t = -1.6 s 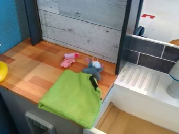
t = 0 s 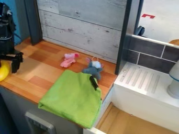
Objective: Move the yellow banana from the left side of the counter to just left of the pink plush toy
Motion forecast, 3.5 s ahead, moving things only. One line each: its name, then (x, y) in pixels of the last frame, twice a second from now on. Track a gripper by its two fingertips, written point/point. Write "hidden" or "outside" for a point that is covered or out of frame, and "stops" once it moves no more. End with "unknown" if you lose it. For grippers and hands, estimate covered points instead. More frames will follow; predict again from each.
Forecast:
yellow banana: (2, 71) (2, 68) (6, 58) (22, 49) (42, 47) (48, 51) stops
black robot gripper: (0, 69)/(14, 73) (0, 68)/(10, 72) (3, 59)/(14, 60) (18, 51)/(30, 49) (38, 50)/(49, 46) (44, 55)/(54, 51) (43, 56)/(54, 51) (37, 46)/(52, 41)

